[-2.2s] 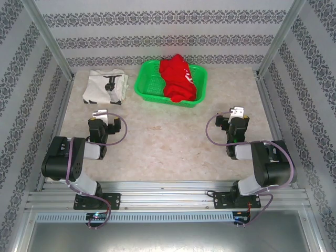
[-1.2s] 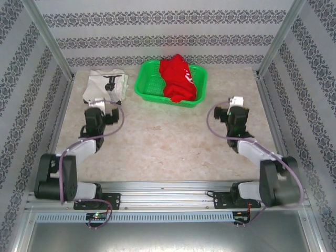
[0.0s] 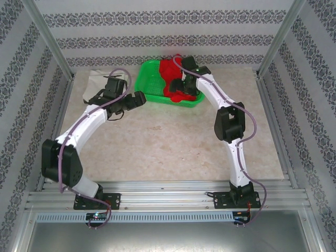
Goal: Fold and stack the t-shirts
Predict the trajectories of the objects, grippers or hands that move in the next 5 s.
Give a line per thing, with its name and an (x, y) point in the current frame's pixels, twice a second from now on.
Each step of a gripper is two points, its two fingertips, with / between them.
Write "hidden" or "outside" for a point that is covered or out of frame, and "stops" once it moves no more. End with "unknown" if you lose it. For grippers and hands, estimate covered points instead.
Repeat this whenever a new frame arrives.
red t-shirt with bear print: (178, 79) (182, 82) (196, 94) (191, 102) (182, 109) (172, 115) (154, 96) (156, 113) (157, 119) stops
green plastic basket: (171, 83) (172, 83) (177, 83) (189, 84) (202, 86) (216, 87) (217, 87) (217, 87) (217, 87) (232, 85) (247, 84)
robot's left gripper: (126, 106)/(142, 100) (134, 104)/(148, 95) (139, 97)/(150, 89) (155, 86)/(161, 83) (183, 88)/(195, 80) (120, 29)/(131, 19) (139, 95)/(148, 87) (145, 116)/(155, 111) (146, 133)/(161, 131) (144, 136)/(159, 134) (144, 139)/(160, 137)
robot's right gripper: (173, 91)/(187, 93) (183, 76)/(184, 76) (205, 49)/(206, 50) (218, 88)/(218, 88) (191, 107)/(192, 107) (162, 51)/(163, 52) (153, 71)/(153, 71) (162, 90)/(171, 94) (179, 101)/(191, 102) (185, 95)/(196, 96) (205, 71)/(215, 77)

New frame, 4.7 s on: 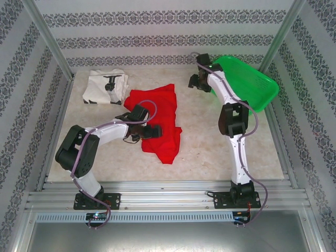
red t-shirt with bear print: (157, 120) (157, 120) (157, 120) (157, 120) (157, 119) (157, 114) (156, 112) (158, 110) (157, 112) (158, 118) (160, 127)
green plastic basket: (242, 83) (251, 85) stops
robot's left gripper: (144, 137)/(160, 135) (142, 142)/(158, 139) (142, 150)/(154, 146) (140, 153)/(149, 148) (146, 145)/(147, 144) (147, 117)/(147, 117) (145, 115)/(146, 115) (144, 108)/(144, 108) (130, 106)/(130, 106) (118, 145)/(123, 144) (128, 159)/(137, 153)
robot's right gripper: (193, 86)/(204, 89) (209, 69)/(218, 76) (189, 96)/(199, 101) (183, 121)/(197, 125) (181, 134)/(195, 135) (173, 143)/(188, 145) (164, 142)/(173, 144) (171, 120)/(172, 120) (179, 103)/(179, 103) (177, 141)/(178, 141) (184, 154)/(184, 154)

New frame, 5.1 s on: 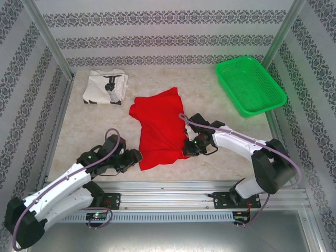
red t-shirt with bear print: (161, 129) (161, 130) (162, 131) (162, 131) (162, 131) (162, 131) (162, 131) (162, 129) (163, 120) (162, 130) (161, 132)
robot's left gripper: (134, 164)/(141, 158) (140, 168)/(144, 164) (141, 165)/(144, 162) (143, 160)/(143, 160) (140, 144)/(141, 143) (139, 162)/(144, 158) (144, 162)/(146, 161) (145, 157)/(145, 157) (141, 100)/(141, 100) (130, 146)/(130, 146) (126, 162)/(126, 162)
robot's right gripper: (185, 155)/(185, 155) (186, 158)/(187, 158) (185, 157)/(188, 157) (183, 150)/(194, 151) (183, 147)/(195, 149) (179, 147)/(193, 148) (177, 147)/(191, 146) (177, 147)/(191, 146) (177, 137)/(192, 136) (176, 135)/(191, 135) (173, 134)/(188, 134)

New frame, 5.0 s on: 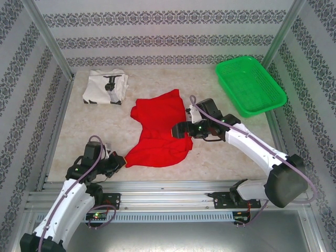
red t-shirt with bear print: (161, 132) (161, 133) (161, 133) (161, 133) (161, 133) (161, 133) (161, 130) (161, 125) (159, 123) (158, 123) (151, 117)
robot's left gripper: (126, 163)/(126, 163) (123, 173)/(126, 170) (128, 176)/(133, 171) (131, 170)/(134, 164) (131, 176)/(133, 169) (129, 175)/(131, 167) (129, 166)/(129, 166) (124, 136)/(124, 136) (120, 116)/(120, 116) (121, 114)/(121, 114) (101, 99)/(101, 99)
robot's right gripper: (173, 134)/(188, 134) (172, 134)/(187, 134) (173, 134)/(187, 134) (176, 134)/(190, 134) (178, 135)/(192, 136) (178, 136)/(192, 137) (181, 136)/(195, 138) (189, 143)/(201, 147) (187, 135)/(194, 140) (178, 139)/(182, 142) (197, 107)/(198, 107)

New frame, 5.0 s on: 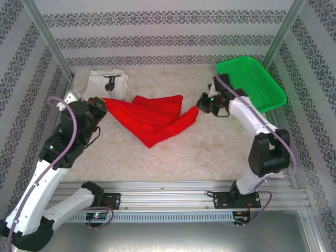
red t-shirt with bear print: (151, 117) (162, 110) (160, 130) (162, 132) (161, 132) (162, 134) (162, 134) (162, 134) (163, 134) (165, 134) (166, 134)
robot's left gripper: (101, 100)/(101, 100) (103, 87)/(103, 87) (108, 127)/(108, 126) (111, 139)/(111, 138) (116, 137)/(116, 137) (116, 139)/(116, 139) (118, 139)/(118, 139) (119, 138)/(119, 138) (116, 137)/(117, 137) (117, 137)/(117, 137) (120, 138)/(120, 138)
robot's right gripper: (197, 108)/(197, 109) (218, 88)/(218, 88) (185, 130)/(185, 130) (198, 150)/(198, 150) (174, 140)/(174, 140) (175, 152)/(184, 154) (184, 169)/(192, 171) (178, 169)/(184, 170) (196, 155)/(196, 155) (213, 153)/(218, 155) (196, 163)/(204, 163)

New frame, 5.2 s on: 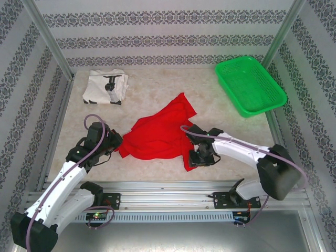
red t-shirt with bear print: (166, 134) (166, 134) (166, 133) (166, 131) (162, 122) (153, 87) (161, 70) (165, 71) (154, 34) (157, 62) (162, 89)
robot's left gripper: (120, 138)/(120, 138) (120, 139)/(120, 138) (120, 139)/(120, 139) (120, 137)/(120, 137) (114, 112)/(114, 112) (72, 32)/(72, 32) (64, 9)/(64, 9) (92, 5)/(92, 5) outside (76, 19)/(76, 19) (103, 114)/(103, 114)
robot's right gripper: (193, 166)/(199, 165) (192, 165)/(196, 164) (195, 164)/(196, 164) (200, 151)/(200, 151) (205, 117)/(206, 117) (240, 44)/(240, 45) (263, 14)/(263, 14) outside outside (246, 20)/(246, 20) (225, 128)/(225, 128)

